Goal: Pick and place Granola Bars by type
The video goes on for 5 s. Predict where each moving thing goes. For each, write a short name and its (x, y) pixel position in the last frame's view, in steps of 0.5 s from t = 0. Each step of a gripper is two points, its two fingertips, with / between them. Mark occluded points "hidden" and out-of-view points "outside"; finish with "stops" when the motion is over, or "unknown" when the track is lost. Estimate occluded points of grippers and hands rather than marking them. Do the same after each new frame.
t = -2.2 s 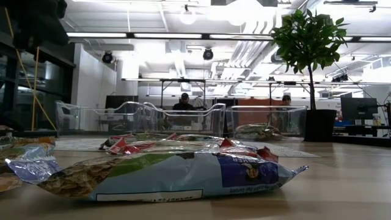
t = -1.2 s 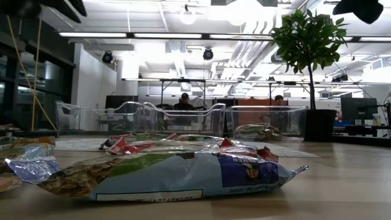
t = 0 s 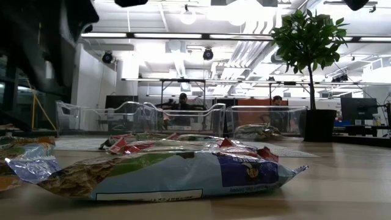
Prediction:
granola bar with orange ends: (17, 163) (17, 163) (17, 163) (15, 160) (7, 147) (22, 154) (25, 159) (26, 161) (29, 162) (79, 119) (194, 55)
robot's left gripper: (39, 72)/(59, 69) outside outside/(15, 75) outside/(45, 89) outside/(41, 156) outside/(40, 134) outside/(59, 138) outside/(62, 155) outside/(51, 164) (68, 121)/(91, 120) (201, 40)/(209, 37)

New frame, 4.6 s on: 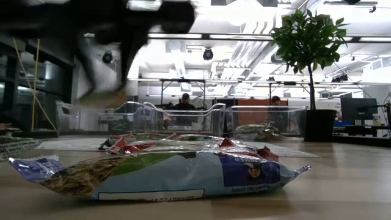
granola bar with orange ends: (102, 98) (218, 44) (233, 64) (242, 80) (251, 97) (256, 119) (257, 130) stops
robot's left gripper: (106, 91)/(124, 89) (212, 40)/(219, 36) (231, 60)/(235, 56) (249, 83)/(253, 79) (249, 81)/(253, 77) (250, 77)/(259, 67) (191, 39)/(205, 34) outside (154, 3)/outside (158, 89)/(178, 54) (174, 119)/(189, 95)

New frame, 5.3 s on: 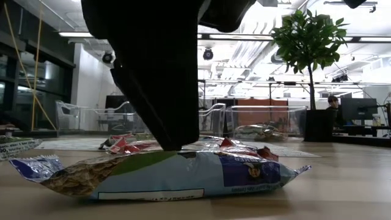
granola bar with blue ends: (161, 175) (168, 172) (175, 169) (182, 86) (181, 16) (169, 47) (138, 74) (118, 81) (107, 97) (109, 127) (110, 133)
robot's left gripper: (176, 131)/(192, 115) (169, 172)/(180, 178) (172, 175)/(179, 180) (226, 46)/(230, 43) (185, 3)/(187, 2) (167, 43)/(168, 44) (137, 70)/(138, 71) (104, 82)/(106, 82) (107, 82)/(111, 83) (101, 82)/(113, 85) (142, 59)/(152, 53)

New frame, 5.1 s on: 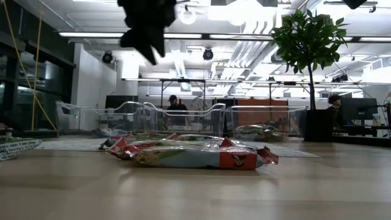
granola bar with maroon ends: (211, 145) (211, 145) (211, 145) (211, 145) (210, 143) (210, 141) (201, 103) (167, 77) (123, 76) (119, 109) (118, 130)
robot's left gripper: (154, 56)/(162, 48) (186, 95)/(186, 92) (202, 115)/(196, 116) (200, 130)/(191, 134) (204, 139)/(196, 144) (203, 141)/(197, 145) (211, 92)/(212, 93) (158, 50)/(161, 51) (117, 71)/(120, 72) (102, 94)/(105, 96) (110, 88)/(121, 93)

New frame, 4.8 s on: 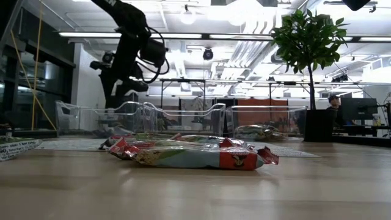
granola bar with white label: (12, 148) (12, 148) (12, 148) (11, 147) (11, 139) (25, 114) (38, 90) (63, 70) (120, 75) (116, 97) (103, 128)
robot's left gripper: (107, 94)/(114, 98) (111, 56)/(124, 54) (61, 34)/(85, 28) outside/(23, 90) outside outside outside (83, 51)/(88, 52) (121, 68)/(124, 69) (116, 92)/(119, 93) (112, 95)/(120, 100)

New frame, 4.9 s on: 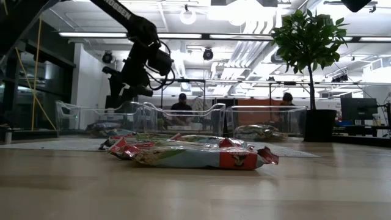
granola bar with white label: (104, 127) (101, 130) (98, 132) stops
robot's left gripper: (112, 97)/(119, 102) (124, 57)/(135, 56) (109, 34)/(117, 20) (91, 31)/(96, 10) (68, 50)/(69, 34) (41, 89)/(37, 74) (48, 87)/(44, 73) (67, 62)/(61, 43) (65, 78)/(59, 55) (67, 83)/(60, 59) (76, 87)/(74, 67)
robot's right gripper: outside outside outside (278, 16)/(278, 16) (229, 18)/(229, 19) (234, 72)/(233, 78) (213, 113)/(215, 119) (203, 126)/(207, 131) (200, 129)/(205, 132) (205, 146)/(210, 148) (203, 149)/(208, 152)

